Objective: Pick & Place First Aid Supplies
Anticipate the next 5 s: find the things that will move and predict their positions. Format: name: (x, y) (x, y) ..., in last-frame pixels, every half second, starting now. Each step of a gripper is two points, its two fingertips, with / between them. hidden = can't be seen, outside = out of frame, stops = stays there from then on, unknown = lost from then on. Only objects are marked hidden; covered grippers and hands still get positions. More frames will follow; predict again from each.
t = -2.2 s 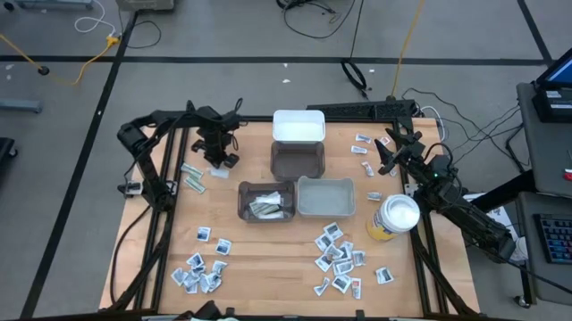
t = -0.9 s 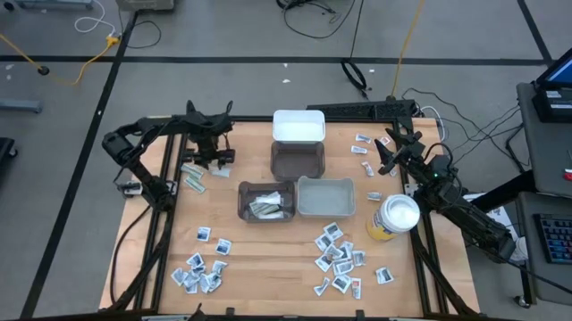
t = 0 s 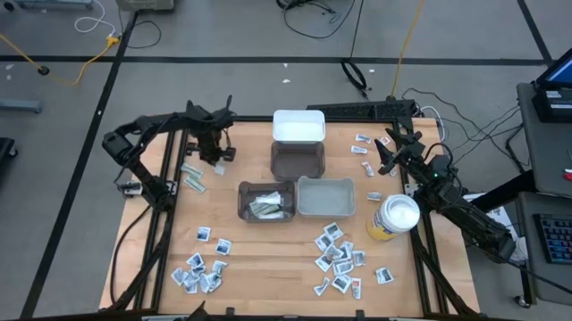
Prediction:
wrapped adhesive bandage: (218, 168) (219, 158) (232, 170) (249, 187) (263, 202) (266, 204) stops
robot's left gripper: (214, 167)/(215, 167) (220, 154)/(220, 154) (236, 160)/(236, 161) (257, 180)/(257, 180) (266, 192)/(266, 192) (269, 197)/(269, 197) (265, 187)/(263, 198) (255, 162)/(262, 173) (249, 160)/(260, 168) (228, 168)/(241, 171) (197, 190)/(212, 190)

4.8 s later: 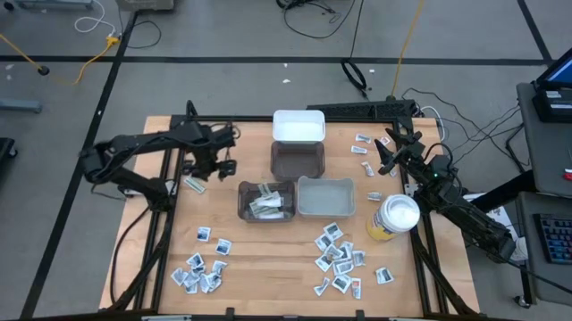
wrapped adhesive bandage: (194, 185) (194, 185) (194, 185) hidden hidden hidden (231, 181) (240, 187) (253, 197) (267, 208) (268, 209)
robot's left gripper: (207, 182)/(222, 182) (197, 190)/(211, 189) (200, 190)/(213, 189) (208, 194)/(211, 193) (212, 190)/(212, 190) (217, 179)/(217, 179) (211, 185)/(211, 186) (247, 186)/(247, 186) (255, 197)/(255, 197) (259, 200)/(260, 201) (257, 192)/(259, 206)

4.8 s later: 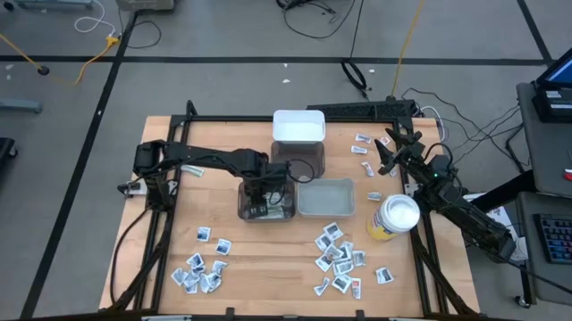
robot's left gripper: (258, 196)/(260, 205) (249, 183)/(250, 200) (234, 162)/(235, 178) (206, 154)/(220, 163) (188, 168)/(205, 165) (189, 173)/(205, 168) (191, 178)/(206, 173) (196, 177)/(200, 175) (199, 174)/(199, 174) (202, 163)/(202, 163) (203, 170)/(203, 170)

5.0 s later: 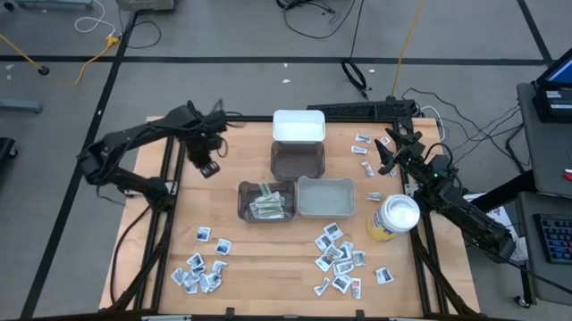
wrapped adhesive bandage: hidden (241, 182) (256, 195) (266, 203) stops
robot's left gripper: (203, 170)/(203, 170) (242, 177)/(242, 177) (257, 192)/(257, 192) (258, 201)/(258, 201) (259, 198)/(258, 205) (257, 188)/(255, 204) (245, 195)/(250, 210) (229, 212)/(237, 226) (213, 224)/(220, 239) (218, 232)/(224, 247) (220, 238)/(226, 252)

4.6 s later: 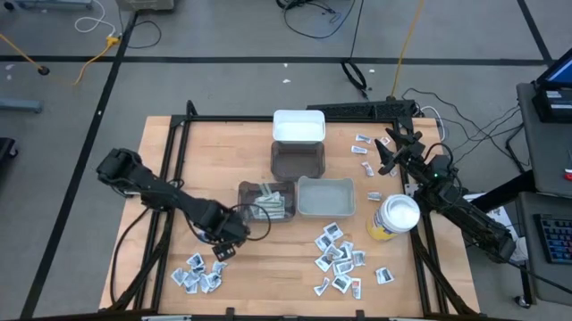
robot's left gripper: (216, 233)/(222, 247) (220, 239)/(225, 253) (220, 245)/(222, 249) (222, 244)/(223, 245) (212, 232)/(212, 232) (249, 196)/(249, 196) (276, 160)/(276, 160) (281, 163)/(281, 163) (281, 161)/(284, 167) (281, 149)/(287, 162) (282, 146)/(289, 159)

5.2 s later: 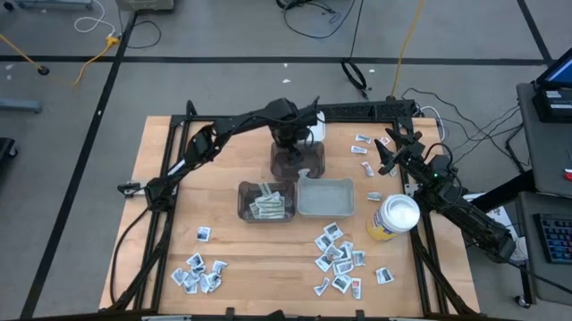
square blue and white wipe packet: (204, 234) (204, 234) (204, 234) (204, 234) (204, 234) (204, 234) (203, 235) (203, 235) (206, 230) (208, 215) (215, 203)
robot's left gripper: (283, 148)/(289, 161) (279, 142)/(287, 156) (272, 148)/(279, 162) (242, 173)/(251, 186) (203, 201)/(214, 212) (189, 215)/(201, 223) (196, 228)/(208, 235) (198, 233)/(204, 237) (207, 229)/(208, 229) (206, 212)/(207, 212) (218, 194)/(218, 194)

